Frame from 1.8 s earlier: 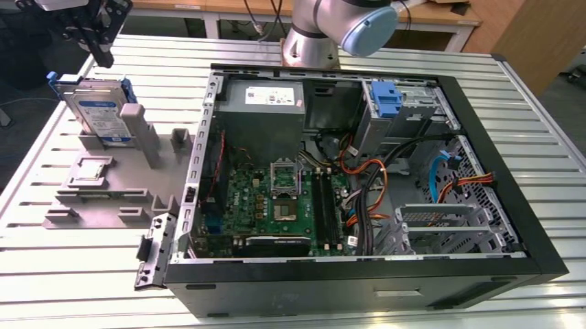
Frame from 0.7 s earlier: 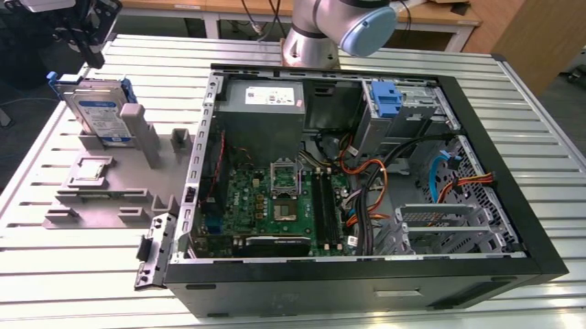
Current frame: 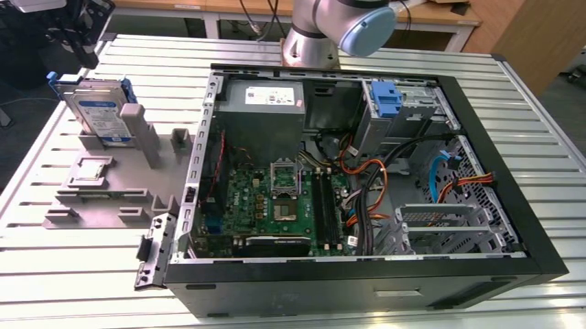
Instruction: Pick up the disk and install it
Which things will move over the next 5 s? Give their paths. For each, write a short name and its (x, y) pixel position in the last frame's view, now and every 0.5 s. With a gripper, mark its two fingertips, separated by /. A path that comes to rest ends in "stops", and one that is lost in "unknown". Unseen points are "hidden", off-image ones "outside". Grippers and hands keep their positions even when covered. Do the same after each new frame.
black robot gripper: (88, 67)/(95, 66) (84, 67)/(91, 66) (81, 68)/(87, 67) (76, 68)/(82, 67) (71, 68)/(78, 67) (66, 68)/(72, 67) (60, 69)/(66, 68) (54, 69)/(60, 68) stops

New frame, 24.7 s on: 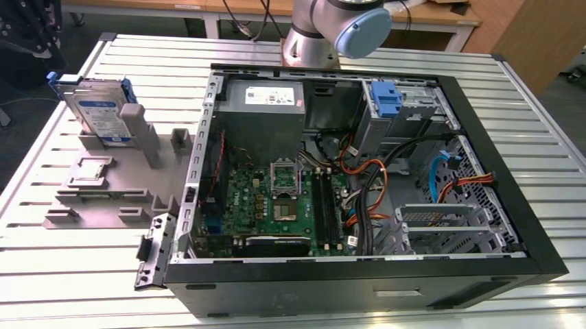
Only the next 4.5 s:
black robot gripper: (57, 71)/(63, 64) (55, 77)/(67, 63) (54, 82)/(70, 62) (54, 86)/(73, 64) (56, 90)/(74, 68) (59, 94)/(76, 72) (62, 97)/(77, 75) (64, 100)/(80, 78) (67, 102)/(82, 80) (69, 104)/(84, 82)

